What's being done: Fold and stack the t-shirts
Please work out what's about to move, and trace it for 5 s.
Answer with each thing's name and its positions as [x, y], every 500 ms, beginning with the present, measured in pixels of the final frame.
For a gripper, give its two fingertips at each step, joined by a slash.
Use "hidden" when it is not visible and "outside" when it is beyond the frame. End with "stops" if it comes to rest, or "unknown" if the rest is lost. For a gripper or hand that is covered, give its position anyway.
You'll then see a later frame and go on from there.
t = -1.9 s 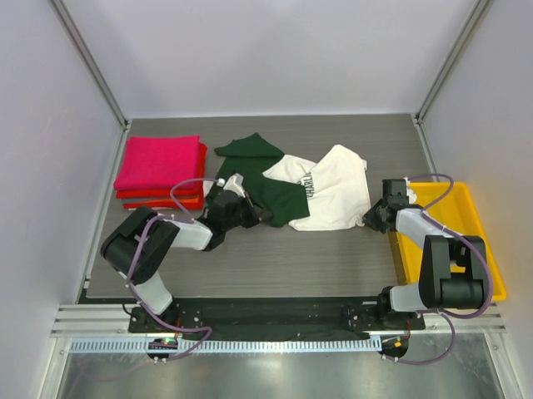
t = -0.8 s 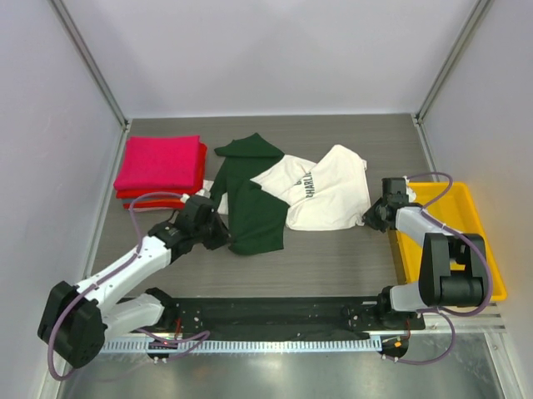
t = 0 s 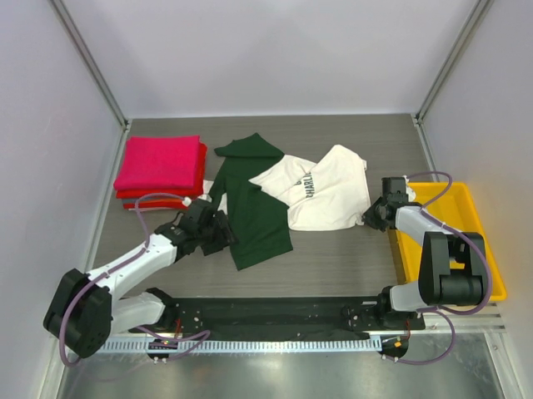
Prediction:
cream and green t-shirt: [288, 196] [288, 196] [289, 195] [292, 189] [273, 169] [274, 168] [286, 221] [298, 184] [267, 84] [298, 138] [295, 158]
robot's left gripper: [225, 247]/[238, 241] [234, 264]/[248, 259] [244, 259]/[244, 259] [231, 221]/[231, 221] [218, 140]/[218, 140] [122, 146]/[122, 146] [84, 105]/[84, 105] [216, 28]/[216, 28] outside [216, 126]/[216, 126] [231, 184]/[231, 184]
robot's right gripper: [365, 221]/[365, 221] [364, 220]/[364, 220] [364, 220]/[364, 220] [366, 212]/[366, 212] [375, 147]/[375, 147] [431, 127]/[431, 127] [478, 133]/[478, 133] [403, 82]/[403, 82] [406, 72]/[406, 72] [380, 165]/[380, 165] [380, 195]/[380, 195]

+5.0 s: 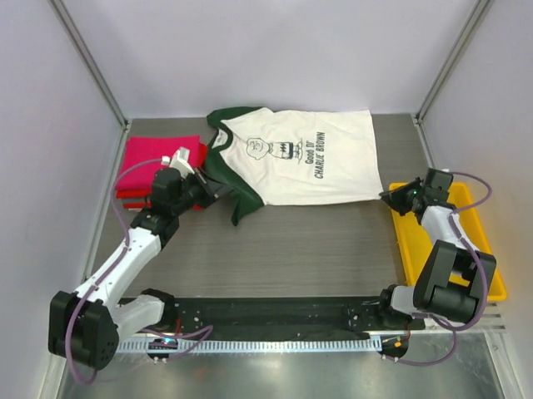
cream and green t-shirt: [295, 159] [295, 165] [294, 171] [293, 175] [295, 171] [295, 166] [296, 164] [296, 162] stops
robot's left gripper: [231, 186]/[231, 186] [218, 200]/[218, 200] [209, 216]/[209, 216] [210, 215]/[210, 215] [221, 178]/[221, 178] [231, 153]/[231, 153] [233, 143]/[233, 143] [235, 130]/[235, 130] [227, 129]/[227, 129] [224, 120]/[224, 120] [228, 118]/[228, 118]
robot's right gripper: [382, 195]/[382, 195] [387, 208]/[387, 208] [390, 217]/[390, 217] [386, 221]/[386, 221] [382, 205]/[382, 205] [387, 201]/[387, 201] [390, 198]/[390, 198] [389, 197]/[389, 197] [389, 187]/[389, 187] [387, 183]/[387, 183] [386, 179]/[386, 179]

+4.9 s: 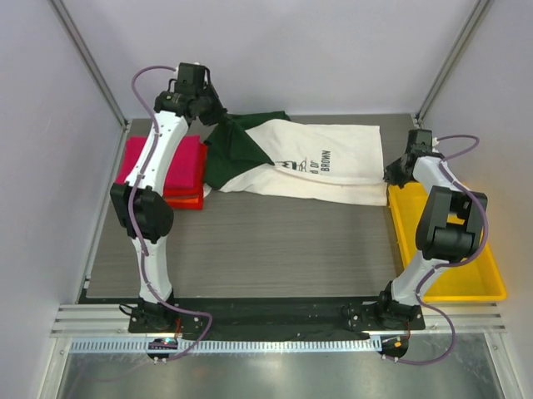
stack of folded pink and red shirts: [161, 172] [161, 172] [161, 172] [161, 172] [161, 172] [161, 172] [161, 172] [161, 172] [161, 172] [159, 172] [150, 170]
robot's left gripper: [228, 117]/[228, 117] [228, 116]/[228, 116] [229, 117]/[229, 117] [233, 113]/[233, 113] [233, 110]/[234, 109] [232, 126]/[244, 112] [220, 122]/[225, 118] [225, 181]/[225, 181] [220, 194]/[220, 194] [207, 199]/[207, 199] [186, 196]/[186, 196]
robot's right gripper: [387, 179]/[387, 179] [386, 176]/[386, 176] [384, 174]/[384, 174] [384, 172]/[384, 172] [381, 168]/[385, 175] [378, 162]/[388, 176] [361, 163]/[368, 170] [348, 176]/[354, 181] stops

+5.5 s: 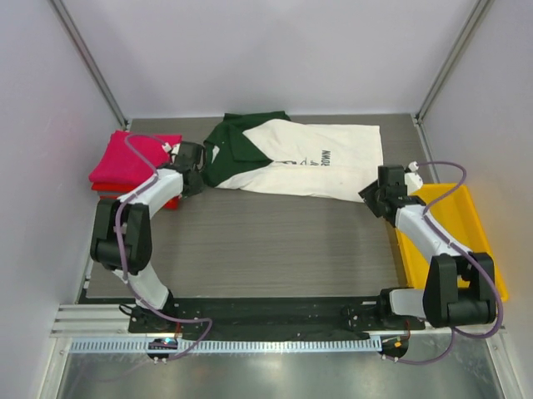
cream and green t-shirt: [295, 157] [295, 157] [295, 157] [298, 160] [301, 164] [301, 164] [300, 164] [300, 164] [300, 165] [300, 166] [303, 170]
robot's left gripper: [197, 193]/[197, 193] [212, 190]/[217, 186] [206, 186]/[215, 178] [208, 188]/[220, 175] [212, 187]/[222, 174] [211, 181]/[216, 174] [200, 177]/[201, 175] [198, 178]/[204, 170] [210, 183]/[214, 178] [206, 181]/[206, 181] [201, 184]/[207, 178]
robot's right gripper: [362, 194]/[370, 203] [371, 198]/[376, 211] [373, 199]/[373, 200] [379, 197]/[379, 197] [379, 211]/[379, 211] [378, 211]/[378, 211] [378, 210]/[378, 210] [378, 212]/[378, 212] [377, 212]/[377, 212] [380, 213]/[380, 213] [378, 224]/[378, 224]

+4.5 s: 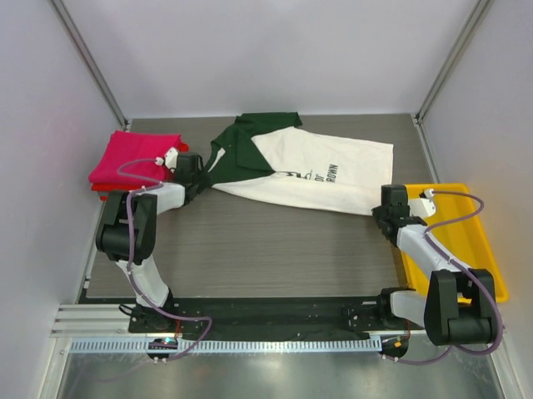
cream and green t-shirt: [300, 166] [303, 170] [303, 170] [303, 170] [303, 170] [302, 171] [300, 173] [294, 178] [287, 172] [274, 148] [283, 163]
robot's left gripper: [205, 180]/[205, 180] [201, 184]/[207, 177] [212, 191]/[220, 180] [215, 200]/[222, 190] [210, 190]/[211, 188] [210, 182]/[210, 182] [207, 189]/[207, 189] [205, 189]/[205, 189] [192, 176]/[192, 176] [157, 109]/[157, 109] [122, 105]/[122, 105]
robot's right gripper: [380, 214]/[380, 214] [378, 224]/[378, 224] [377, 224]/[377, 224] [375, 223]/[375, 223] [375, 223]/[375, 223] [377, 222]/[377, 222] [378, 223]/[378, 223] [379, 225]/[379, 225] [380, 199]/[380, 199] [404, 122]/[404, 122] [452, 86]/[452, 86]

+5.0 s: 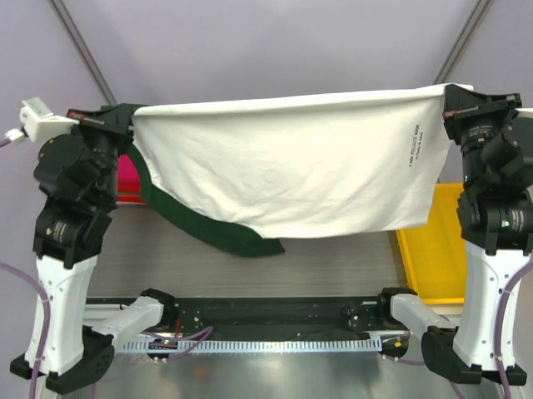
cream and green t-shirt: [283, 164] [267, 145] [269, 91] [279, 164] [280, 189] [281, 206] [281, 211] stops
robot's left gripper: [125, 104]/[125, 104] [159, 78]/[159, 78] [162, 62]/[162, 62] [182, 171]/[182, 171] [177, 216]/[177, 216] [176, 239]/[177, 236] [166, 252]/[172, 231] [179, 195]/[194, 179] [209, 151]/[226, 140] [213, 142]/[232, 134] [210, 150]/[227, 142]
robot's right gripper: [450, 85]/[450, 85] [408, 78]/[408, 78] [401, 71]/[401, 71] [382, 175]/[382, 175] [382, 219]/[382, 219] [379, 248]/[380, 249] [394, 226]/[400, 240] [378, 193]/[384, 203] [375, 157]/[383, 165] [365, 160]/[374, 167] [367, 164]/[367, 164]

